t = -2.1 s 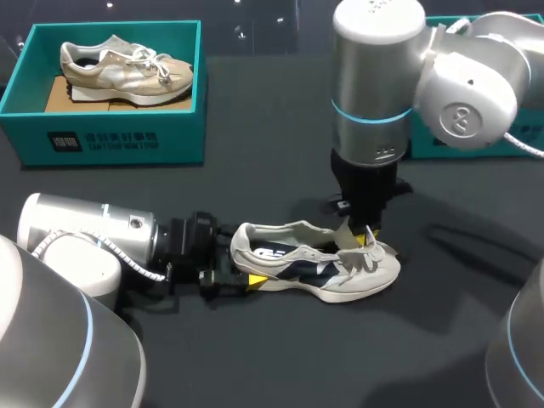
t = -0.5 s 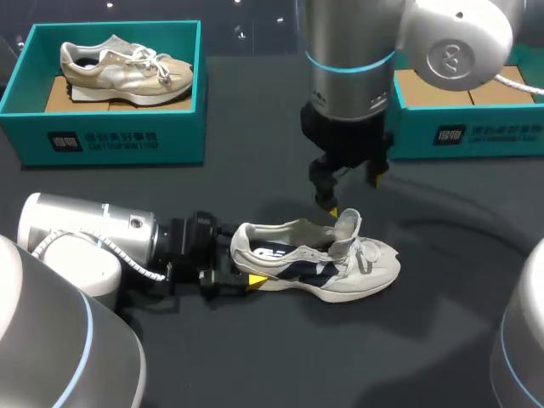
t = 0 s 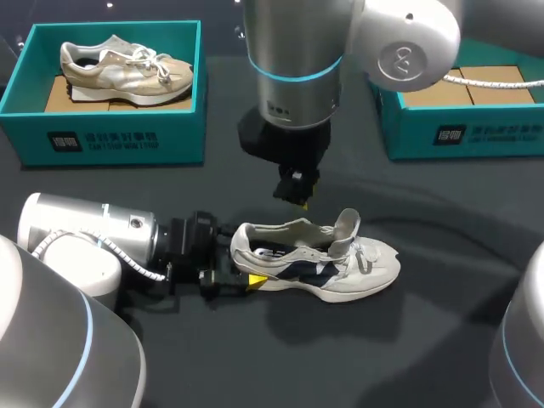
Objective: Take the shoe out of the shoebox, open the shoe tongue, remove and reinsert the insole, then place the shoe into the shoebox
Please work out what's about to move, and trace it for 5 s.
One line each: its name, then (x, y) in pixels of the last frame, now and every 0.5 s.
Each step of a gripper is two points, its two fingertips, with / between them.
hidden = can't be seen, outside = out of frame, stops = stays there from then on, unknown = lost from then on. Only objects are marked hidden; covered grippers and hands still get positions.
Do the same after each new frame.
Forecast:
robot's right gripper: (299, 209)/(304, 200) (291, 216)/(291, 216) (269, 225)/(269, 225) (261, 238)/(261, 238) (268, 250)/(268, 250) (283, 253)/(283, 253) (295, 252)/(295, 250) (298, 263)/(299, 248) (296, 273)/(297, 263) (295, 273)/(295, 272) (297, 263)/(297, 263)

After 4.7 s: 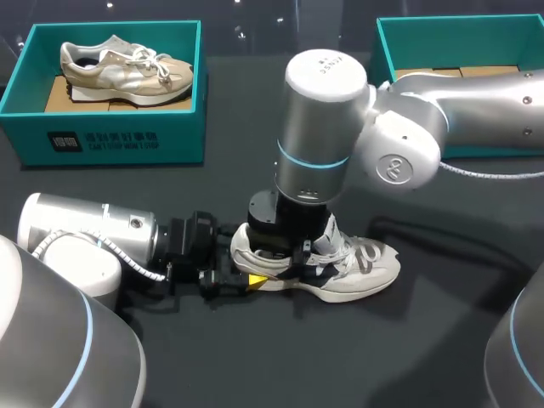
robot's right gripper: (293, 271)/(293, 271) (302, 260)/(302, 260) (307, 252)/(307, 252) (302, 256)/(303, 247) (302, 267)/(303, 250) (301, 269)/(301, 258) (302, 264)/(302, 259) (302, 267)/(302, 266) (304, 262)/(304, 261) (314, 256)/(314, 254) (316, 244)/(316, 243)

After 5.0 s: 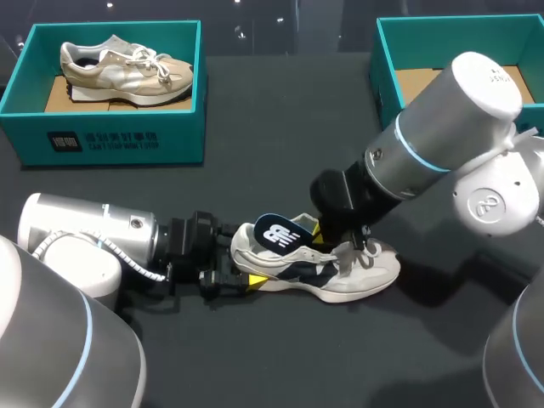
black insole with white logo: (316, 252) (297, 243) (292, 243) (290, 243) (290, 243) (289, 243) (283, 236) (271, 219) (258, 201) (267, 201) (263, 185)
robot's right gripper: (316, 244)/(316, 243) (297, 233)/(296, 232) (289, 234)/(288, 229) (286, 236)/(282, 221) (278, 237)/(274, 224) (270, 239)/(267, 231) (260, 234)/(260, 232) (248, 222)/(247, 220) (235, 196)/(234, 194) (247, 195)/(246, 193) (245, 175)/(244, 173)

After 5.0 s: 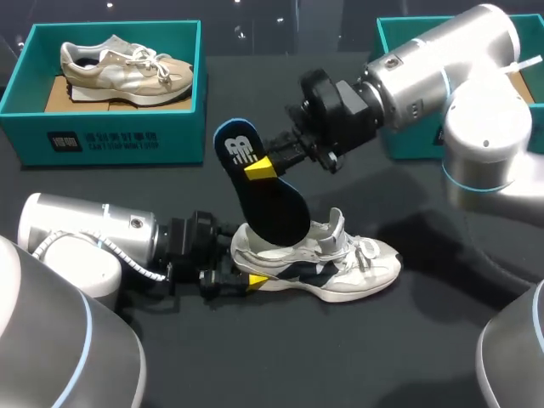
black insole with white logo: (263, 185) (268, 193) (276, 201) (287, 206) (306, 220) (316, 225) (319, 228) stops
robot's left gripper: (265, 244)/(266, 280) (265, 244)/(266, 280) (265, 244)/(266, 280) (265, 244)/(266, 280) (265, 244)/(266, 280) (265, 244)/(266, 280) (265, 244)/(267, 279) (261, 239)/(260, 278) (251, 234)/(247, 273) (249, 229)/(245, 269) (243, 227)/(235, 265)
robot's right gripper: (245, 175)/(244, 173) (253, 178)/(252, 176) (261, 190)/(260, 187) (269, 185)/(268, 183) (293, 203)/(293, 201) (305, 203)/(305, 201) (309, 206)/(309, 204) stops

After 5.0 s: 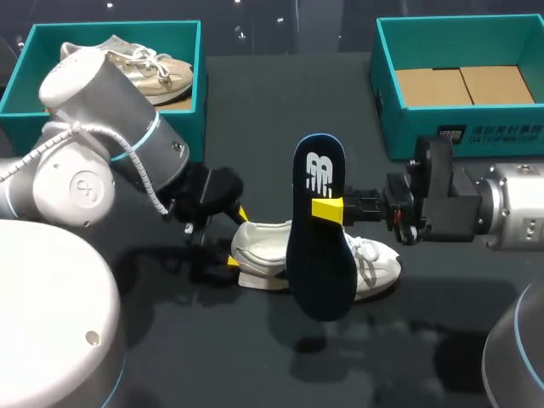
white and navy sneaker: (316, 261) (316, 261) (316, 261) (316, 261) (316, 261) (316, 261) (316, 261) (316, 261) (316, 262) (313, 257) (307, 253)
robot's left gripper: (243, 227)/(235, 265) (242, 223)/(234, 263) (242, 225)/(234, 264) (250, 216)/(241, 255) (273, 201)/(266, 241) (295, 208)/(291, 244) (299, 222)/(298, 245) (298, 235)/(297, 249) (295, 244)/(295, 246) (296, 235)/(296, 236) (294, 228)/(293, 229)

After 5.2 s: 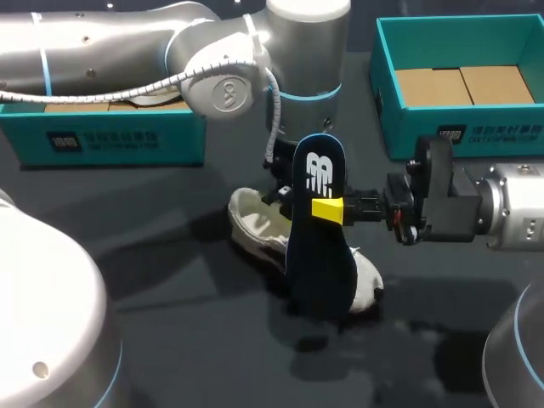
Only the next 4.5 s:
white and navy sneaker: (304, 252) (291, 252) (284, 251) (287, 260) (293, 266) (295, 267) stops
robot's left gripper: (294, 225)/(293, 226) (292, 224)/(290, 225) (295, 225)/(293, 225) (298, 236)/(296, 236) (305, 243)/(303, 244) (311, 247)/(309, 247) (332, 238)/(305, 239) (337, 209)/(288, 215) (339, 193)/(291, 205) (334, 163)/(290, 186)

